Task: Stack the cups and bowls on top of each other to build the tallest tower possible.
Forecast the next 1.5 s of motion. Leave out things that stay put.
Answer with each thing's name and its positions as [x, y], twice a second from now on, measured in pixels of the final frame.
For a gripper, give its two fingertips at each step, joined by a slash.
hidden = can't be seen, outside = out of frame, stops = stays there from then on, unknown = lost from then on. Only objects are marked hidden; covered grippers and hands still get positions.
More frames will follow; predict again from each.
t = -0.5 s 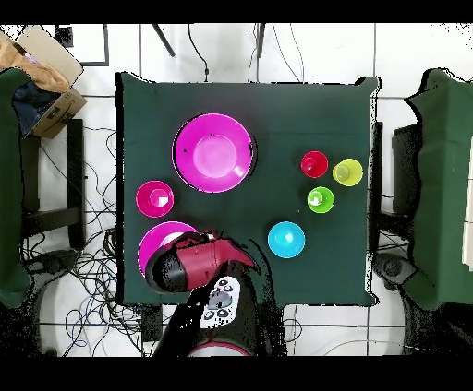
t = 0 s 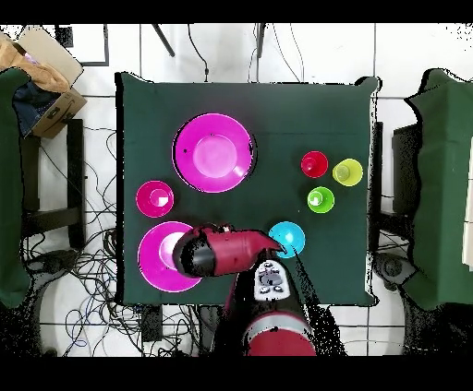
gripper: [209, 228]/[223, 226] [202, 234]/[216, 232] [190, 226]/[204, 223] [196, 202]/[210, 199]

